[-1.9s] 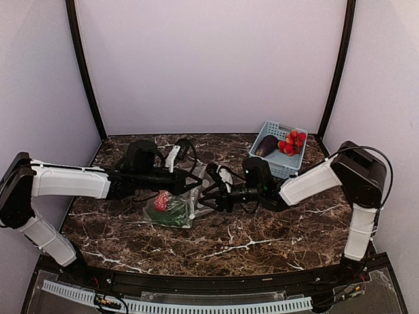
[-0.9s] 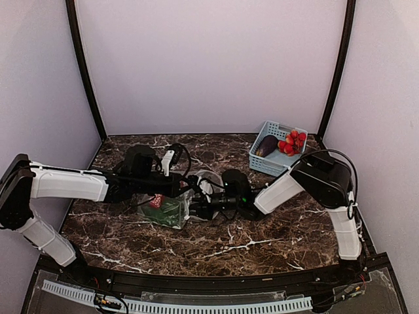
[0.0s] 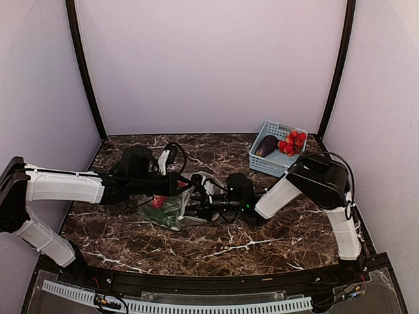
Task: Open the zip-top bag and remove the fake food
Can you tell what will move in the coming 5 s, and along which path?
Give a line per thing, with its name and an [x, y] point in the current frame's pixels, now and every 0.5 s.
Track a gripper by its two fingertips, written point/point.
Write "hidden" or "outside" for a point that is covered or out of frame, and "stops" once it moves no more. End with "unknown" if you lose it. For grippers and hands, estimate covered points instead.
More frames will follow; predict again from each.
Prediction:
green avocado: [170, 207] [169, 207] [168, 206] [171, 207] [179, 209] [189, 208] [201, 210] [203, 212] [205, 213] [203, 209] [210, 211]
green cucumber: [161, 217] [159, 217] [159, 217] [162, 219] [168, 220] [174, 218] [177, 218] [177, 217] stops
orange-red mango: [159, 197] [156, 195] [157, 193] [159, 194] [166, 197] [170, 196] stops
robot's left gripper: [192, 184]/[192, 184] [188, 185]/[189, 185] [148, 179]/[165, 178] [146, 199]/[159, 199] [163, 198]/[163, 198] [172, 201]/[172, 201] [165, 195]/[165, 195] [160, 192]/[160, 192] stops
robot's right gripper: [179, 211]/[184, 197] [180, 217]/[185, 204] [183, 221]/[188, 205] [186, 223]/[192, 204] [183, 220]/[190, 201] [181, 215]/[188, 199] [190, 214]/[196, 201] [194, 214]/[201, 201] [196, 217]/[203, 206] [189, 211]/[197, 196] [202, 216]/[208, 204]

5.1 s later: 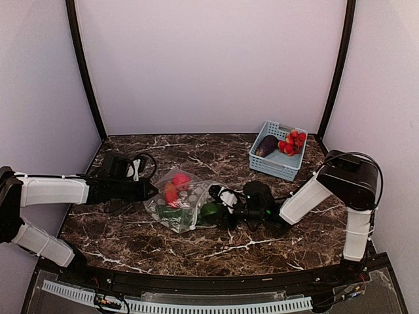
green avocado: [211, 211] [226, 192] [265, 149] [279, 149] [276, 155] [276, 158] stops
green cucumber: [176, 214] [176, 214] [176, 214] [175, 214] [175, 214] [175, 214] [175, 214] [176, 214] [177, 213] [178, 214] [187, 212]
robot's right gripper: [205, 217]/[211, 205] [217, 201]/[224, 189] [260, 151]/[270, 146] [275, 145]/[286, 143] [271, 149]/[286, 147] [261, 152]/[274, 148] [235, 196]/[242, 184] [218, 213]/[222, 201] [201, 217]/[204, 205] [192, 224]/[194, 216] [202, 222]/[204, 216]

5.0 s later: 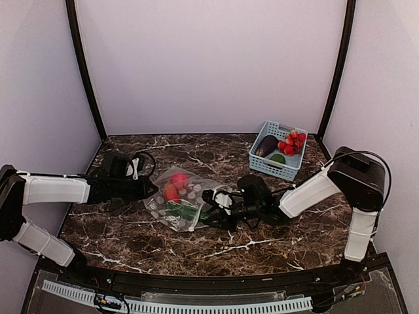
green cucumber: [187, 212] [215, 220] [246, 173] [274, 140] [284, 139] [280, 141] stops
orange-red mango: [172, 194] [167, 194] [167, 194] [167, 194] [168, 194] [169, 194] [170, 195] [176, 200] [183, 204] [192, 207] [199, 210]
red apple: [179, 181] [175, 179] [174, 179] [174, 179] [174, 179] [175, 179] [175, 180] [182, 184] [186, 186] [195, 191] [201, 194]
robot's left gripper: [157, 189]/[157, 189] [153, 188]/[153, 188] [153, 189]/[154, 189] [154, 188]/[154, 188] [155, 187]/[155, 187] [156, 187]/[156, 187] [157, 188]/[157, 188] [162, 189]/[162, 189] [168, 191]/[168, 191] [175, 186]/[175, 186] [175, 185]/[175, 185]
robot's right gripper: [204, 223]/[205, 216] [227, 228]/[228, 222] [256, 186]/[260, 182] [278, 142]/[283, 141] [287, 151]/[292, 150] [279, 145]/[292, 144] [262, 150]/[274, 147] [233, 200]/[239, 195] [210, 214]/[216, 207] [203, 216]/[210, 206] [203, 215]/[209, 207]

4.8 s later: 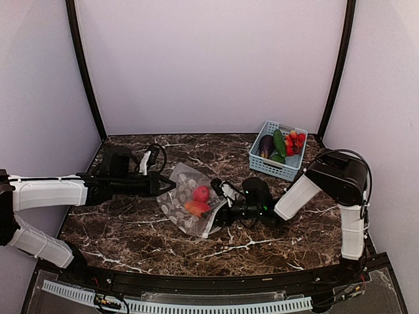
clear dotted zip-top bag: [191, 201] [190, 201] [188, 198] [186, 195] stops
orange-red mango: [198, 209] [201, 211] [213, 213] [236, 204] [265, 169] [276, 143] [269, 151] [266, 154] stops
red apple: [201, 194] [200, 193] [195, 190] [192, 188] stops
robot's left gripper: [175, 186]/[176, 186] [172, 185]/[173, 185] [165, 183]/[165, 183] [161, 182]/[161, 182] stops
robot's right gripper: [202, 215]/[208, 206] [205, 216]/[209, 209] [217, 222]/[222, 216] [235, 214]/[241, 208] [272, 166]/[280, 164] [276, 144]/[284, 143] [267, 153]/[279, 150] [257, 156]/[267, 151] [232, 203]/[239, 196] [214, 205]/[220, 199] [205, 203]/[212, 196]

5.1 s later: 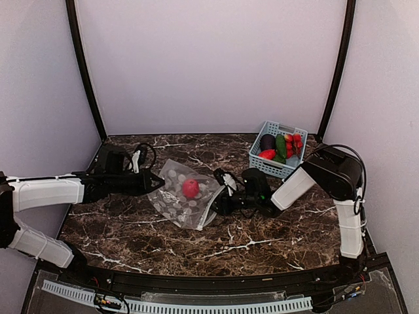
clear dotted zip-top bag: [185, 195] [189, 194] [190, 192] [190, 191] [188, 192] [183, 191] [173, 188] [164, 185] [162, 184] [161, 184] [157, 183]
red apple: [190, 188] [194, 191] [211, 198] [216, 199] [223, 202] [232, 202] [259, 173] [281, 155] [289, 154] [290, 162] [290, 164]
robot's left gripper: [164, 183]/[164, 183] [174, 179]/[174, 179] [176, 177]/[177, 177] [175, 176]/[175, 176] [173, 176]/[173, 176] [160, 176]/[161, 176] [149, 179]/[149, 179] [138, 176]/[138, 176] [137, 176]/[137, 176] [137, 177]/[137, 177] [131, 176]/[131, 176]
robot's right gripper: [204, 204]/[212, 196] [203, 203]/[212, 193] [202, 204]/[211, 193] [204, 203]/[210, 195] [207, 205]/[214, 196] [216, 204]/[222, 194] [244, 176]/[252, 169] [272, 143]/[282, 141] [279, 149]/[291, 149] [279, 146]/[295, 146] [278, 142]/[293, 141]

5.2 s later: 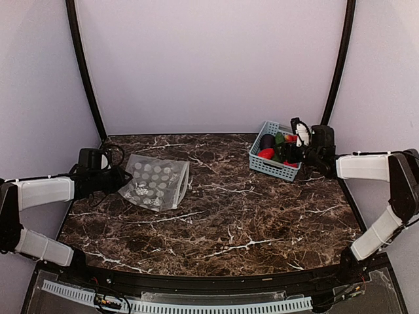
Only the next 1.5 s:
robot's left gripper: [129, 179]/[132, 177] [117, 171]/[134, 159] [125, 144]/[143, 139] [152, 164]/[172, 165]
robot's right gripper: [274, 147]/[288, 146] [259, 151]/[276, 146] [254, 145]/[268, 137] [246, 177]/[258, 169]

